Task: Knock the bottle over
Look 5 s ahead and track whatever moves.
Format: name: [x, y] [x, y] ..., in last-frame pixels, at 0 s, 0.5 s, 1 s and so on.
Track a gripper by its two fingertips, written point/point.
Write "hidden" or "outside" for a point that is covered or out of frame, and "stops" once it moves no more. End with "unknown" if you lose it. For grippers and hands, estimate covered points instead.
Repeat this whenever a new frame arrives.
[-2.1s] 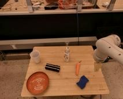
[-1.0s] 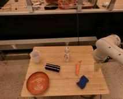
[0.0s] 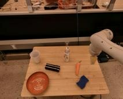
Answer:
robot's right gripper: [91, 64]/[87, 51] [88, 61]/[84, 49] [86, 60]/[81, 48] [84, 59]/[79, 48] [82, 59]/[77, 47] [81, 59]/[76, 48] [81, 59]/[75, 48] [80, 58]/[74, 48] [79, 58]/[74, 48] [79, 58]/[73, 48] [79, 58]/[72, 48]

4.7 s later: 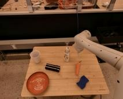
small plastic bottle with white label: [67, 55] [67, 55] [67, 55] [67, 55] [67, 55] [67, 55] [66, 55] [65, 56] [65, 56] [64, 56] [63, 57]
robot's right gripper: [79, 58]/[73, 48] [78, 58]/[72, 48] [78, 58]/[71, 49] [78, 59]/[70, 50] [77, 59]/[70, 50] [77, 60]/[69, 51] [76, 61]/[68, 52] [75, 61]/[67, 53] [74, 61]/[66, 53] [74, 61]/[65, 53] [72, 61]/[63, 53]

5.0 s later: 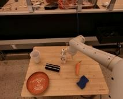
small plastic bottle with white label: [63, 57] [63, 57] [62, 57] [62, 57] [61, 57] [60, 59] [59, 61] [54, 68] [51, 73] stops
robot's right gripper: [72, 61]/[63, 53] [72, 61]/[63, 53] [71, 61]/[62, 53] [70, 60]/[61, 53] [68, 60]/[60, 54] [64, 58]/[61, 56] [60, 58]/[59, 58] [59, 59]/[58, 59] [59, 60]/[58, 60] [57, 62]/[56, 62] [56, 64]/[55, 64]

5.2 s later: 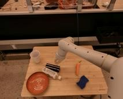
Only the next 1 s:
robot's right gripper: [56, 65]/[55, 64] [56, 66]/[55, 66] [56, 68]/[55, 67]

